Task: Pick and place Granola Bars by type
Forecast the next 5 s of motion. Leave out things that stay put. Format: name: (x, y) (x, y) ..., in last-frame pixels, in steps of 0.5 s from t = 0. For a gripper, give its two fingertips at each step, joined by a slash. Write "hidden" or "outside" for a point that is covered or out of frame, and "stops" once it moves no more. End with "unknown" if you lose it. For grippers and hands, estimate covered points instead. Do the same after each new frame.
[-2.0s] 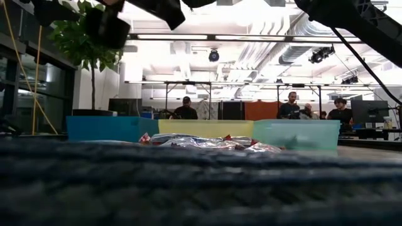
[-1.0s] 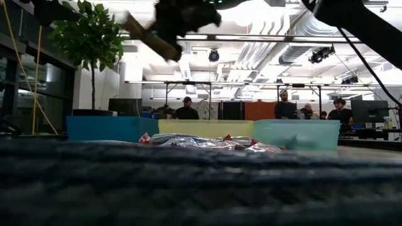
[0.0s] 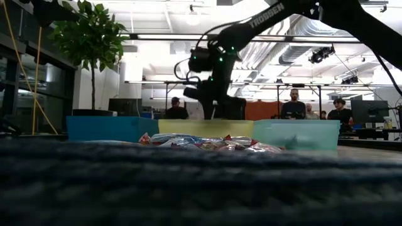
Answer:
robot's right gripper: (207, 125)/(211, 126) (199, 129)/(204, 131) (198, 129)/(203, 131) (195, 122)/(204, 125) (196, 77)/(203, 82) (187, 27)/(193, 35) outside outside outside outside outside/(108, 21)

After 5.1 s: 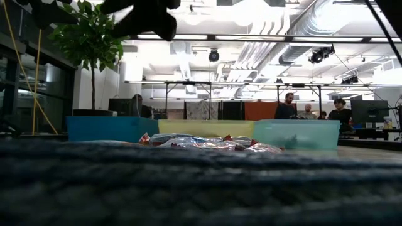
silver and orange granola bar: (107, 144) (107, 144) (107, 144) (107, 144) (107, 144) (107, 144) (107, 144) (104, 139) (96, 126) (88, 114) (99, 77)
dark blue woven placemat: (201, 185) (201, 185) (201, 185) (201, 185) (201, 185) (201, 185) (201, 185) (201, 184) (201, 180) (201, 176) (201, 174)
robot's right gripper: (103, 10)/(112, 31) (99, 33)/(107, 50) (104, 95)/(104, 101) (99, 100)/(97, 100) (99, 138)/(97, 134) (96, 140)/(92, 138) (102, 153)/(98, 149) (99, 157)/(98, 154) (97, 156)/(97, 155) (95, 152)/(96, 152) (96, 77)/(98, 78)

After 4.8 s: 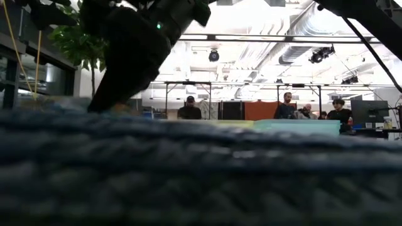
silver and orange granola bar: (83, 107) (122, 33) (176, 55) (195, 81) (205, 105) (207, 116) (209, 117) hidden hidden hidden hidden
robot's right gripper: (91, 113)/(92, 113) (121, 36)/(124, 37) (171, 52)/(174, 52) (204, 79)/(207, 79) (202, 108)/(205, 108) (205, 119)/(208, 119) (206, 120)/(209, 120) (205, 120)/(209, 120) (182, 107)/(189, 111) (185, 67)/(189, 74) (204, 52)/(205, 58)

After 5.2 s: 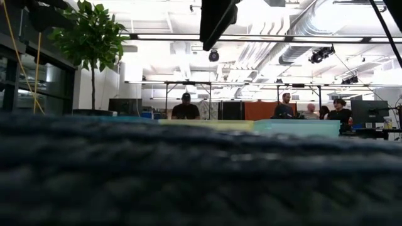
dark blue woven placemat: (201, 174) (201, 174) (201, 175) (201, 175) (201, 175) (201, 175) (201, 175) (201, 175) (201, 177) (201, 147) (201, 156)
robot's right gripper: (204, 45)/(207, 51) (237, 85)/(236, 89) (261, 103)/(258, 106) (277, 97)/(279, 103) (261, 104)/(254, 113) (238, 125)/(234, 128) (242, 134)/(236, 138) (235, 149)/(232, 150) (239, 157)/(237, 158) (240, 157)/(238, 158) (220, 125)/(220, 129)

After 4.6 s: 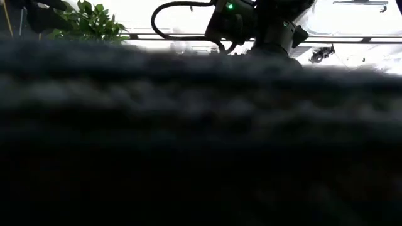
silver and orange granola bar: hidden hidden (154, 8) (154, 9) (162, 46) (191, 93) (206, 97) (223, 104) (230, 115) hidden hidden
dark blue woven placemat: (201, 139) (201, 160) (201, 176) stops
robot's right gripper: (238, 154)/(237, 156) (215, 115)/(215, 120) outside outside/(140, 1) (163, 44)/(163, 50) (192, 95)/(194, 98) (208, 98)/(211, 98) (221, 105)/(223, 105) (229, 121)/(231, 121) (229, 122)/(232, 122) (224, 120)/(230, 122)

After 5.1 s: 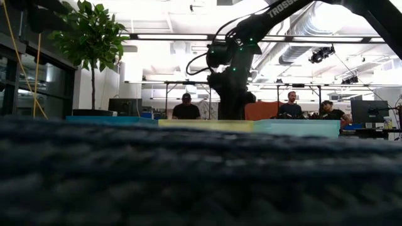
dark blue woven placemat: (201, 176) (201, 176) (201, 176) (201, 176) (201, 176) (201, 176) (201, 176) (201, 176) (201, 177) (201, 179) (201, 186)
robot's right gripper: (223, 119)/(229, 121) (215, 86)/(220, 90) (191, 36)/(193, 46) (184, 71)/(186, 78) (186, 98)/(187, 106) (187, 103)/(188, 113) (185, 118)/(188, 125) (189, 130)/(189, 129) (191, 148)/(192, 146) (192, 159)/(196, 155) (194, 159)/(197, 156)

